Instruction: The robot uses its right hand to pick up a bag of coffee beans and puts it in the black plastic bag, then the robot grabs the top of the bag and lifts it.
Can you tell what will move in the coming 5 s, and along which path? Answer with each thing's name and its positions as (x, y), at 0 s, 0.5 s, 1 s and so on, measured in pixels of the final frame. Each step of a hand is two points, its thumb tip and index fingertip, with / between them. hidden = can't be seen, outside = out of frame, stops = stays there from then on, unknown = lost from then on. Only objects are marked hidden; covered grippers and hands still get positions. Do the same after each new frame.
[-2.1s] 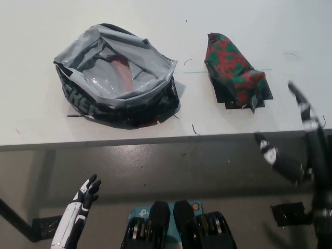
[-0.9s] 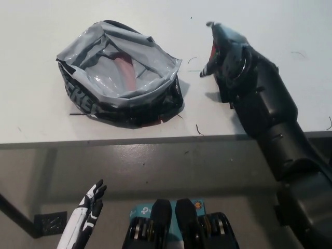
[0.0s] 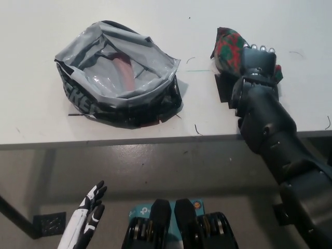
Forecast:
red and green coffee bag: (244, 64) (254, 63) (257, 62) (262, 61) (242, 66) (219, 48) (192, 19) (140, 17) (109, 43) (117, 62) (131, 71)
left robot hand: (102, 205)/(103, 181) (103, 202)/(104, 178) (104, 198)/(104, 173) (104, 196)/(105, 170) (105, 195)/(105, 171) (105, 196)/(106, 172) (107, 200)/(107, 176) (110, 202)/(110, 177) (111, 202)/(112, 177) (113, 201)/(115, 176) (118, 200)/(119, 175)
right robot hand: (234, 83)/(245, 54) (249, 85)/(262, 63) (255, 80)/(272, 62) (253, 75)/(272, 62) (234, 67)/(253, 63) (213, 44)/(233, 46) (186, 10)/(210, 11) (134, 14)/(160, 9) (109, 51)/(129, 33) (115, 73)/(125, 43) (119, 72)/(117, 36)

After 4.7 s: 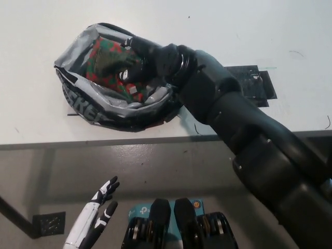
red and green coffee bag: (123, 69) (138, 72) (144, 72) stops
black plastic bag: (119, 78) (123, 77) (125, 77) stops
left robot hand: (115, 201)/(117, 176) (120, 198)/(121, 173) (122, 199)/(123, 173) (123, 199)/(123, 174) (123, 199)/(124, 173) (123, 199)/(124, 173) (124, 201)/(124, 175) (124, 199)/(124, 173) (125, 197)/(125, 171) (125, 194)/(125, 168) (126, 191)/(126, 165)
right robot hand: (118, 77)/(121, 45) (121, 68)/(114, 29) (144, 57)/(139, 3) (163, 67)/(162, 17) (165, 75)/(165, 35) (160, 54)/(162, 0) (133, 41)/(142, 3) (138, 100)/(126, 51) (143, 124)/(128, 74) (145, 132)/(133, 84) (143, 129)/(136, 93)

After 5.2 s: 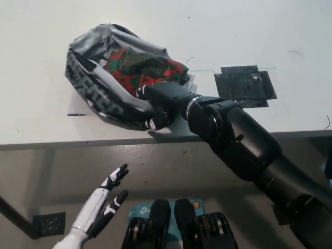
black plastic bag: (128, 77) (130, 80) (132, 80) (140, 72) (144, 60) (146, 50) (153, 40) (150, 32) (140, 57) (146, 70) (152, 65)
left robot hand: (127, 190)/(127, 164) (137, 190)/(128, 160) (139, 187)/(129, 155) (138, 185)/(129, 154) (139, 186)/(130, 155) (142, 188)/(132, 156) (144, 189)/(135, 158) (148, 192)/(140, 160) (151, 196)/(145, 163) (153, 198)/(147, 165) (153, 199)/(150, 167)
right robot hand: (142, 127)/(136, 96) (144, 101)/(139, 80) (150, 87)/(145, 67) (142, 38)/(135, 18) (132, 3)/(129, 0) outside outside outside (118, 20)/(112, 0) (147, 80)/(130, 46) (165, 92)/(144, 53)

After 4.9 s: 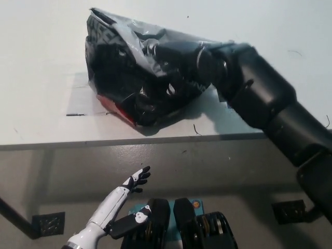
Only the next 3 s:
left robot hand: (153, 199)/(149, 167) (154, 199)/(151, 167) (155, 192)/(148, 161) (141, 175)/(140, 151) (123, 162)/(125, 140) (116, 184)/(118, 163) (111, 197)/(114, 177)
right robot hand: (165, 92)/(144, 53) outside outside outside (283, 183)/(313, 74) (252, 217)/(276, 140) (233, 237)/(253, 179)

